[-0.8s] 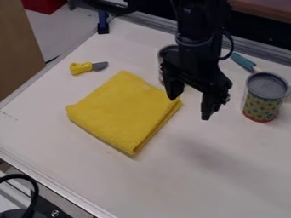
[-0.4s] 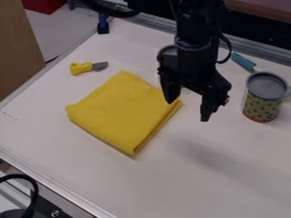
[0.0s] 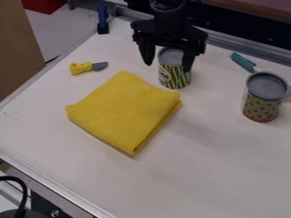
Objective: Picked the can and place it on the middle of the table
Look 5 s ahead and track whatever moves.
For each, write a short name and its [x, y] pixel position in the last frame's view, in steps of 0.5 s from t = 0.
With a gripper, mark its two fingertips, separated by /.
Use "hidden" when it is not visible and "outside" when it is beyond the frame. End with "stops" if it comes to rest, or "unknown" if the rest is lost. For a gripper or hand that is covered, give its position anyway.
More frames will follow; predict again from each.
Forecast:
green bean can: [175, 66] [175, 66] [175, 66] [175, 66] [175, 66] [177, 67] [186, 73] [199, 84] [206, 97] [219, 121] [224, 147]
black robot gripper: [149, 65]/[186, 72] [139, 46]/[172, 45] [132, 40]/[160, 34] [136, 43]/[160, 33] [143, 52]/[165, 40] [151, 59]/[173, 47] [162, 69]/[186, 57] [175, 82]/[202, 70] [183, 93]/[215, 83] [194, 113]/[229, 104] [198, 136]/[237, 128]

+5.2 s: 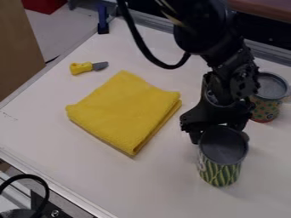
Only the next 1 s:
green bean can: [221, 156] [221, 167] [222, 171]
black robot gripper: [196, 143]/[235, 136] [197, 147]/[238, 142] [197, 132]/[237, 128]

